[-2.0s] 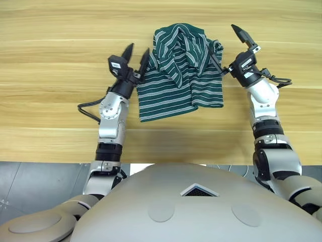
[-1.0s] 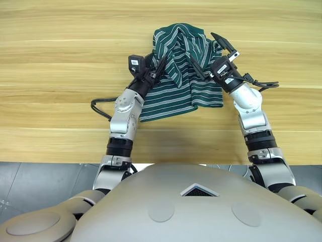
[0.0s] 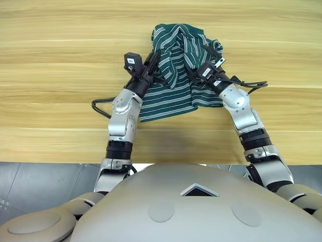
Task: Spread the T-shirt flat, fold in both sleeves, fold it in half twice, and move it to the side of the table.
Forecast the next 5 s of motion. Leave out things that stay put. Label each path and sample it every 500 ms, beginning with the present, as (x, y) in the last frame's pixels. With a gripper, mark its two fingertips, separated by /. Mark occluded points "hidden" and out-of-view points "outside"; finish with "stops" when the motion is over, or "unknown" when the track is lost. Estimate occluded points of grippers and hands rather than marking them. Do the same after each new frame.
green striped T-shirt: (180, 73) (180, 75) (176, 76) (171, 77) (171, 77) (164, 84) stops
left gripper: (155, 50)/(160, 51) (148, 53)/(153, 53) (125, 43)/(130, 43) (113, 39)/(118, 40) (120, 40)/(125, 41) (94, 73)/(98, 74) (88, 69)/(92, 71) (92, 68)/(96, 69) (98, 68)/(102, 70) (99, 68)/(103, 70) (100, 68)/(104, 70)
right gripper: (185, 66)/(202, 45) (193, 59)/(210, 39) (203, 47)/(219, 30) (174, 83)/(182, 66) (176, 69)/(186, 55) (187, 51)/(198, 36) (177, 56)/(186, 42) (174, 62)/(180, 45) (171, 63)/(175, 45) (172, 66)/(176, 49) (172, 61)/(176, 48)

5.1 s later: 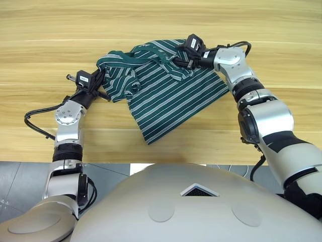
green striped T-shirt: (163, 84) (165, 70) (168, 56) (171, 42) (174, 27) (177, 12) (181, 28) (184, 65) (185, 72) stops
left gripper: (101, 69)/(105, 71) (96, 40)/(101, 41) (92, 11)/(98, 12) outside outside outside outside (125, 100)/(126, 105) (123, 96)/(126, 100) (119, 90)/(125, 94) (116, 85)/(124, 87)
right gripper: (172, 60)/(176, 47) (190, 35)/(193, 28) (208, 10)/(210, 8) outside outside outside outside (225, 129)/(224, 124) (221, 107)/(222, 99) (215, 79)/(220, 67) (209, 51)/(217, 35)

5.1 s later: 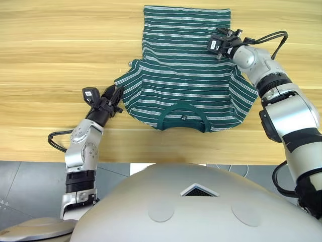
left gripper: (115, 84)/(124, 86) (114, 75)/(120, 76) (113, 66)/(117, 67) (140, 78)/(144, 80) (162, 93)/(166, 95) (152, 84)/(160, 89) (147, 87)/(156, 93) (143, 92)/(152, 98) (140, 98)/(149, 103) stops
right gripper: (208, 45)/(216, 29) (206, 43)/(212, 28) (203, 41)/(208, 27) (201, 42)/(206, 27) (199, 43)/(204, 28) (192, 7)/(202, 5) (207, 25)/(216, 24) (227, 56)/(232, 53) (247, 87)/(249, 82) (235, 97)/(237, 93) (215, 102)/(217, 98)

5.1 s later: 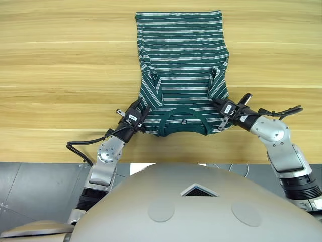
green striped T-shirt: (183, 74) (183, 74) (182, 75) (181, 75) (181, 75) (181, 75) (181, 75) (183, 84) (187, 67) (185, 52) (178, 51)
left gripper: (141, 98)/(150, 105) (122, 87)/(136, 97) (100, 80)/(114, 98) (113, 97)/(118, 116) (129, 99)/(130, 118) (138, 98)/(136, 117) (143, 106)/(140, 116) (136, 114)/(133, 120) (135, 58)/(135, 66) (132, 15)/(134, 20) (121, 7)/(124, 9)
right gripper: (211, 103)/(213, 99) (226, 112)/(234, 93) (243, 114)/(251, 86) (227, 119)/(227, 95) (220, 118)/(218, 101) (220, 116)/(219, 108) (220, 115)/(218, 111) (238, 120)/(236, 115) (247, 66)/(246, 58) (242, 26)/(248, 14) (238, 25)/(253, 5)

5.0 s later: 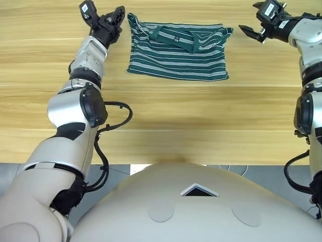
green striped T-shirt: (178, 51) (178, 51) (178, 51) (181, 54) (183, 57) (187, 58) (191, 59) (192, 60) (191, 60) stops
left gripper: (121, 7)/(124, 9) (132, 21)/(146, 30) (155, 42)/(166, 53) (141, 23)/(158, 32) (128, 11)/(149, 19) (126, 27)/(142, 41) (123, 42)/(134, 62) (131, 61)/(134, 83) (150, 75)/(147, 94) (160, 75)/(156, 94) (163, 80)/(157, 97)
right gripper: (238, 25)/(253, 5) (197, 54)/(199, 31) (198, 46)/(199, 23) (185, 50)/(192, 26) (179, 55)/(190, 31) (199, 65)/(209, 41) (220, 76)/(229, 50) (229, 90)/(235, 65) (220, 101)/(221, 80) (214, 100)/(212, 87) (211, 100)/(209, 95)

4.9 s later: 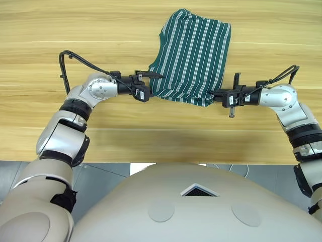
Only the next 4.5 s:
green striped T-shirt: (191, 59) (187, 73) (184, 87) (181, 95) (185, 81) (182, 79) (176, 72) stops
left gripper: (164, 77)/(158, 94) (158, 94)/(153, 107) (153, 110)/(147, 121) (148, 114)/(143, 122) (146, 64)/(144, 70) (151, 55)/(152, 61) (133, 27)/(143, 35) (110, 23)/(125, 33) (120, 30)/(134, 40) (129, 37)/(144, 47)
right gripper: (211, 97)/(209, 92) (212, 110)/(210, 104) (214, 122)/(211, 115) (218, 122)/(214, 115) (229, 75)/(230, 67) (223, 69)/(225, 60) (213, 55)/(222, 33) (170, 70)/(174, 42) (171, 66)/(174, 48) (172, 62)/(174, 54)

